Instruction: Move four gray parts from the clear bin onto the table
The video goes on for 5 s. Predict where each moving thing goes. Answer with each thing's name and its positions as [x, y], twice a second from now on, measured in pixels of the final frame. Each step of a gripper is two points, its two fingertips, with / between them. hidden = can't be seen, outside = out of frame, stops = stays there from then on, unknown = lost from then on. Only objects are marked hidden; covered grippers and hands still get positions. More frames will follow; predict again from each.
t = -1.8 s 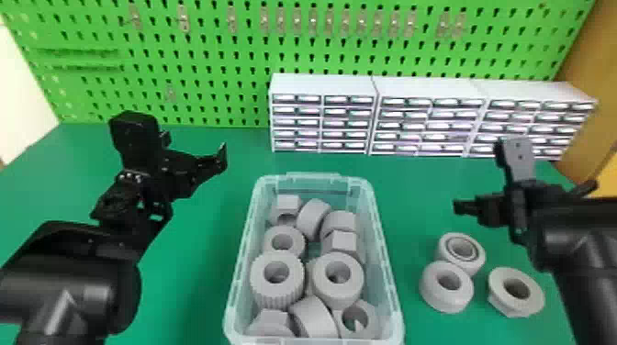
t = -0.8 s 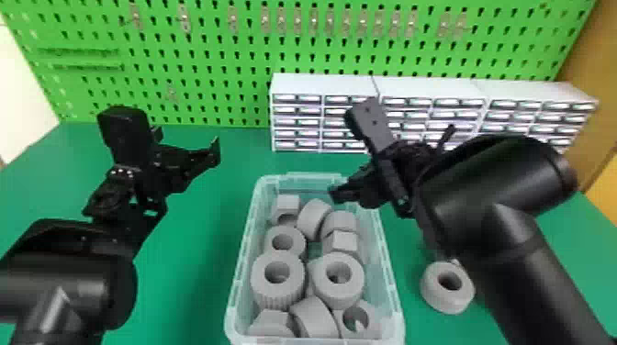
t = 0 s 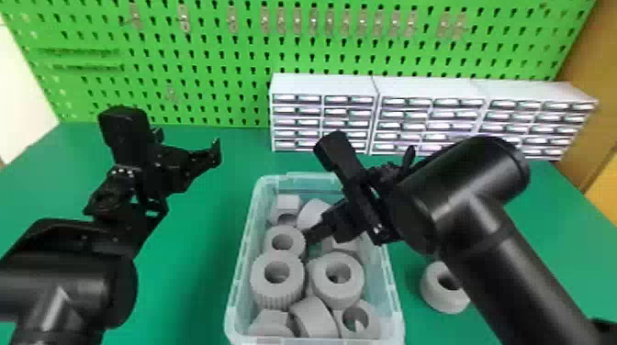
large gray knurled ring: [277, 279] [277, 279] [277, 279] [277, 279] [277, 279] [277, 279] [277, 279] [277, 277] [280, 267] [316, 221] [352, 176]
robot's left gripper: [169, 131]/[221, 140] [175, 131]/[226, 141] [177, 131]/[228, 141] [178, 131]/[228, 141] [180, 131]/[231, 141] [182, 132]/[232, 142] [184, 132]/[234, 142] [184, 132]/[234, 142] [184, 133]/[234, 143] [183, 136]/[233, 145] [180, 138]/[230, 147]
robot's right gripper: [305, 231]/[330, 214] [301, 254]/[325, 237] [298, 261]/[322, 243] [297, 262]/[321, 245] [288, 254]/[311, 235] [279, 257]/[301, 237] [275, 264]/[296, 245] [279, 265]/[295, 249] [279, 253]/[286, 245] [291, 220]/[299, 212] [350, 159]/[359, 153]

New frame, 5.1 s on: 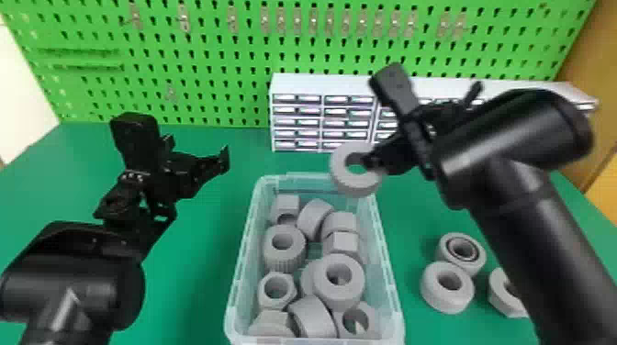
large gray knurled ring: [357, 170] [456, 185] [542, 220] [584, 272] [595, 300] [580, 309] [561, 314] [541, 299] [523, 288] [517, 287] [520, 282]
gray bearing: [460, 254] [460, 254] [460, 254] [460, 254] [460, 254] [459, 254] [457, 252] [444, 244] [434, 234] stops
gray flanged hex nut: [516, 292] [516, 292] [516, 292] [516, 292] [516, 292] [508, 288] [499, 283] [483, 274] [468, 262] [462, 260] [462, 260]
robot's left gripper: [180, 138]/[230, 147] [179, 138]/[229, 147] [180, 137]/[230, 147] [182, 139]/[231, 148] [190, 140]/[238, 151] [193, 140]/[242, 151] stops
robot's right gripper: [360, 157]/[370, 150] [461, 172]/[474, 167] [554, 207]/[570, 205] [604, 266]/outside [615, 295]/outside [599, 309]/outside [576, 306]/[593, 306] [554, 289]/[569, 287] [531, 277]/[545, 275] [526, 276]/[539, 274] [530, 271]/[544, 268]

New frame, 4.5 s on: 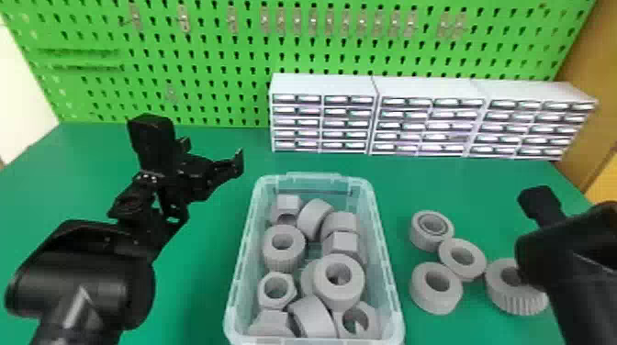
robot's left gripper: [196, 141]/[244, 151] [196, 142]/[244, 152] [196, 142]/[244, 152] [197, 142]/[245, 152] [194, 143]/[242, 153] [192, 145]/[240, 155] [180, 147]/[229, 156] [166, 132]/[217, 140] [153, 115]/[207, 123] [153, 110]/[208, 118] [149, 102]/[207, 109]
robot's right gripper: [526, 276]/[539, 274] [530, 271]/[544, 268] [522, 273]/[552, 268] [519, 274]/[554, 268] [507, 253]/[540, 247] [484, 191]/[516, 189] [468, 154]/[498, 155] [456, 131]/[484, 134] [497, 137]/[525, 142] [504, 136]/[534, 142] [507, 136]/[537, 142]

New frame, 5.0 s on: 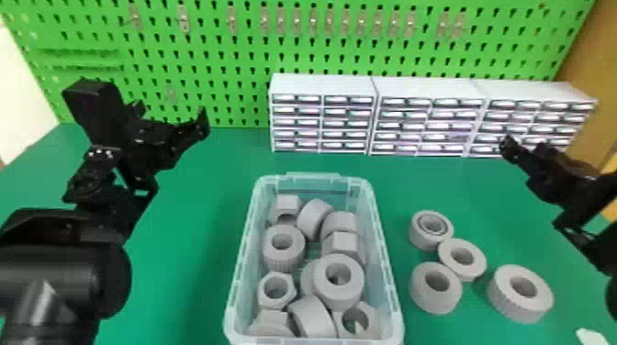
robot's left gripper: [149, 102]/[207, 109] [125, 93]/[187, 95] [143, 101]/[202, 106] [145, 105]/[204, 112] [146, 111]/[204, 118] [142, 110]/[201, 117] [143, 107]/[201, 115] [144, 105]/[202, 113] [143, 106]/[201, 114] [143, 106]/[201, 114] [145, 102]/[203, 110]
robot's right gripper: [507, 136]/[537, 142] [496, 137]/[526, 142] [493, 135]/[524, 140] [489, 135]/[520, 139] [477, 135]/[508, 137] [473, 129]/[504, 131] [472, 128]/[503, 130] [474, 129]/[504, 131] [471, 129]/[502, 131] [468, 129]/[498, 130] [470, 124]/[500, 125]

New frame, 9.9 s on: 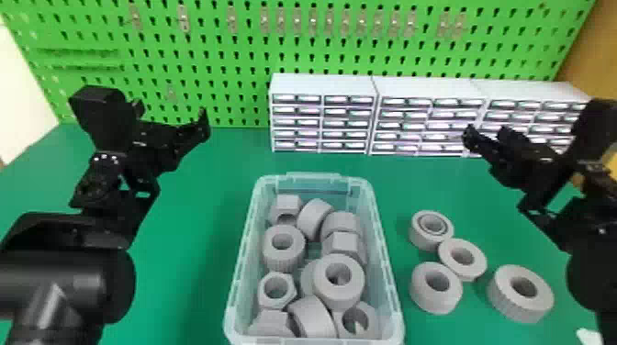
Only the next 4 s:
robot's left gripper: [149, 101]/[207, 110] [148, 99]/[206, 108] [144, 100]/[203, 109] [143, 101]/[202, 109] [143, 99]/[202, 107] [142, 96]/[202, 105] [141, 98]/[200, 106] [135, 99]/[195, 107] [135, 95]/[195, 103]
robot's right gripper: [468, 125]/[499, 126] [463, 120]/[494, 121] [464, 125]/[494, 126] [464, 127]/[494, 128] [463, 126]/[493, 127] [464, 124]/[494, 125] [465, 125]/[495, 126] [461, 127]/[491, 129] [453, 127]/[483, 128]

